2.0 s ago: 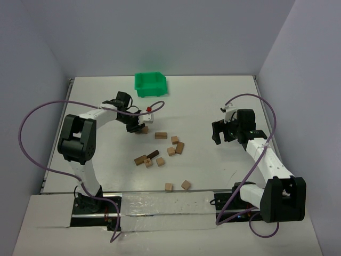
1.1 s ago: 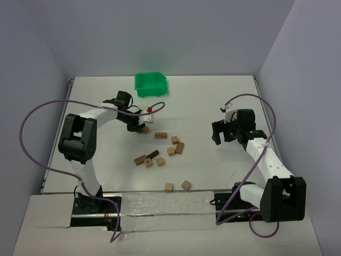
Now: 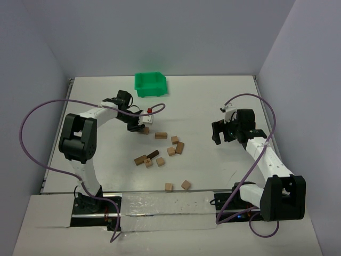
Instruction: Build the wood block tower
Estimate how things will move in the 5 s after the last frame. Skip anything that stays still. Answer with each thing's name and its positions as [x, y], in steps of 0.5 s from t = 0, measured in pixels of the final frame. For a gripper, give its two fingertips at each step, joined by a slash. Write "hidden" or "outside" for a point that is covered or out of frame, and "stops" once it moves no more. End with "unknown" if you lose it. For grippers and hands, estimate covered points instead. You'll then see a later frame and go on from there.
marked wooden cube: [140, 130] [140, 131] [140, 131] [140, 131] hidden [151, 129] hidden hidden hidden hidden hidden
small wooden cube: [146, 131] [146, 131] [146, 131] [146, 131] [146, 128] [155, 128] [161, 129] [163, 132] stops
robot's left gripper: [144, 126]/[143, 132] [144, 127]/[143, 133] [145, 128]/[144, 133] [145, 128]/[144, 133] [144, 125]/[144, 130] [153, 126]/[153, 131] [160, 128]/[161, 133] [161, 130]/[162, 135] stops

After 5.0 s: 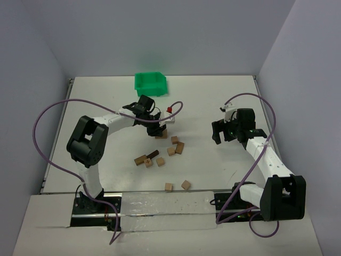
small wooden cube: [171, 151] [171, 151] [171, 151] [171, 151] [171, 151] [171, 151] [171, 152] [171, 153] [168, 157] hidden hidden
robot's left gripper: [162, 131]/[162, 136] [162, 130]/[162, 135] [161, 125]/[162, 137] [148, 106]/[154, 123] [132, 113]/[140, 126] [131, 115]/[138, 127] stops
robot's right gripper: [213, 137]/[228, 131] [213, 137]/[228, 131] [213, 137]/[228, 131] [210, 138]/[224, 130] [188, 143]/[193, 133] [177, 150]/[177, 140] [171, 152]/[169, 143] [171, 157]/[168, 148] [167, 161]/[165, 155] [165, 163]/[163, 157] [163, 164]/[160, 156]

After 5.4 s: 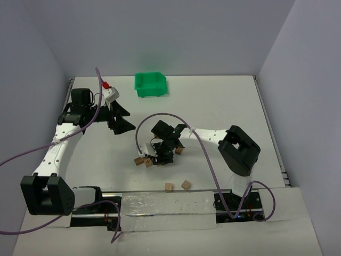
small wooden cube: hidden hidden [163, 151] [162, 142] [162, 132] [162, 127] stops
small wooden cube: [159, 162] [159, 158] [158, 153] [157, 143] [156, 133] [156, 128] stops
robot's right gripper: [162, 165]/[159, 156] [161, 164]/[159, 158] [161, 151]/[159, 145] [159, 124]/[159, 118] [158, 129]/[158, 123] [158, 130]/[157, 124] [159, 132]/[158, 127] stops

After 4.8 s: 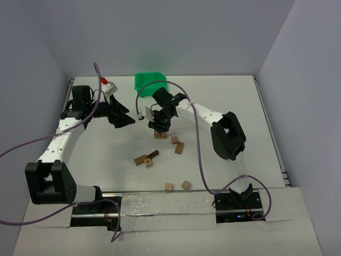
long brown wooden block: [141, 159] [141, 159] [141, 159] [141, 159] [141, 159] [141, 159] [140, 155] [139, 147] [145, 124] [155, 122] [159, 125]
robot's left gripper: [129, 111]/[135, 120] [130, 111]/[135, 120] [129, 111]/[135, 120] [124, 122]/[131, 133] [131, 150]/[136, 161] [137, 155]/[140, 162] [137, 155]/[139, 160] [134, 147]/[136, 152] [140, 120]/[140, 126] [152, 119]/[152, 124] [155, 124]/[155, 128]
robot's right gripper: [159, 132]/[159, 127] [159, 132]/[159, 127] [160, 138]/[160, 124] [159, 124]/[161, 107] [189, 126]/[199, 113] [190, 126]/[200, 113] [190, 126]/[200, 113] [195, 130]/[205, 117] [198, 129]/[209, 118] stops

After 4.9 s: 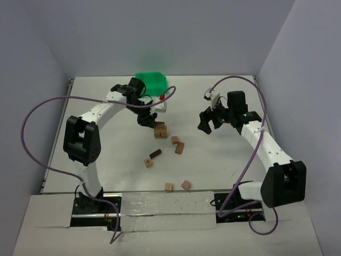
robot's left gripper: [155, 123]/[154, 127] [157, 124]/[157, 128] [157, 124]/[157, 128] [157, 124]/[157, 128] [157, 124]/[158, 128] [157, 124]/[157, 129] [156, 124]/[157, 131] [154, 115]/[156, 130] [121, 101]/[130, 114] [126, 117]/[131, 130] [127, 119]/[131, 133]
robot's right gripper: [198, 127]/[209, 116] [198, 127]/[209, 116] [198, 128]/[208, 117] [197, 127]/[208, 116] [197, 127]/[208, 116] [197, 127]/[208, 116] [197, 127]/[207, 117] [197, 128]/[207, 117] [180, 146]/[186, 132] [174, 146]/[177, 134] [172, 141]/[173, 130]

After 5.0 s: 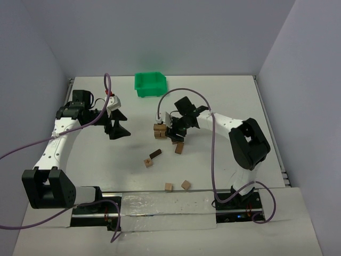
small wooden cube: [175, 140] [175, 140] [175, 141] [175, 142] [175, 139] [170, 130] [164, 122] stops
robot's left gripper: [127, 119]/[131, 133] [127, 118]/[131, 132] [127, 118]/[130, 132] [127, 118]/[130, 132] [127, 117]/[130, 131] [127, 116]/[131, 129] [128, 116]/[131, 129] [128, 116]/[132, 129] [128, 116]/[132, 129] [128, 116]/[131, 130] [134, 140]/[138, 155]
robot's right gripper: [172, 141]/[173, 131] [174, 143]/[174, 133] [176, 145]/[175, 136] [178, 145]/[177, 140] [178, 142]/[177, 136] [168, 123]/[168, 117] [165, 124]/[165, 118] [164, 127]/[164, 122] [164, 126]/[164, 121] [163, 130]/[163, 119] [166, 124]/[167, 111]

